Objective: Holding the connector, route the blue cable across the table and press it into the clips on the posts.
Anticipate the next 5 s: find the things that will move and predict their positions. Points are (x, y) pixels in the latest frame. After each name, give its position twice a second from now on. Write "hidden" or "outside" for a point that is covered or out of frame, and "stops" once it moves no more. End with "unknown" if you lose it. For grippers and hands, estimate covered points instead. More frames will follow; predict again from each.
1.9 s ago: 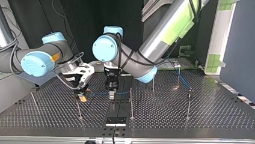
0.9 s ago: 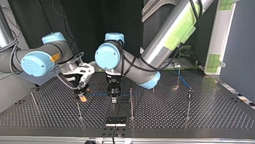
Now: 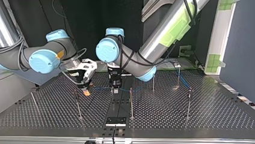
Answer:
robot's left gripper: (116, 92) (116, 86) (118, 76) (120, 69) (120, 63) (118, 70) (121, 75) (122, 72) (118, 71) (119, 76) (121, 82)
robot's right gripper: (90, 89) (92, 79) (94, 74) (96, 67) (95, 66) (94, 66) (93, 69) (93, 71) (92, 71) (90, 72) (86, 75)

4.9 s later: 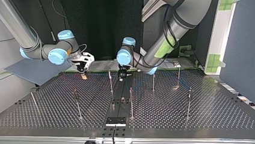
robot's left gripper: (121, 80) (121, 82) (118, 75) (116, 69) (104, 63) (100, 62) (100, 64) (98, 67) (96, 73) (97, 76) (98, 75)
robot's right gripper: (87, 74) (86, 75) (85, 76) (84, 76) (82, 76) stops

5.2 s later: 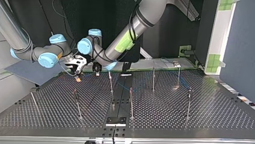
blue cable with connector: (140, 83) (139, 83) (138, 83) (137, 84) (136, 85) stops
robot's left gripper: (98, 75) (97, 77) (97, 79) (90, 83) (86, 86) (87, 90) (91, 97) (96, 101) (94, 96) (91, 89) (91, 90)
robot's right gripper: (81, 77) (78, 81) (72, 84) (64, 87) (62, 89) (60, 94) (60, 96) (59, 98) (59, 98) stops

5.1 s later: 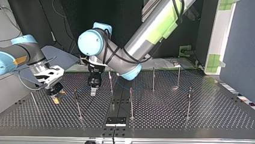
robot's left gripper: (93, 92) (102, 94) (107, 88) (110, 76) (113, 69) (118, 64) (130, 64) (133, 53) (136, 48) (138, 45) (138, 45)
robot's right gripper: (61, 97) (62, 97) (65, 97) stops

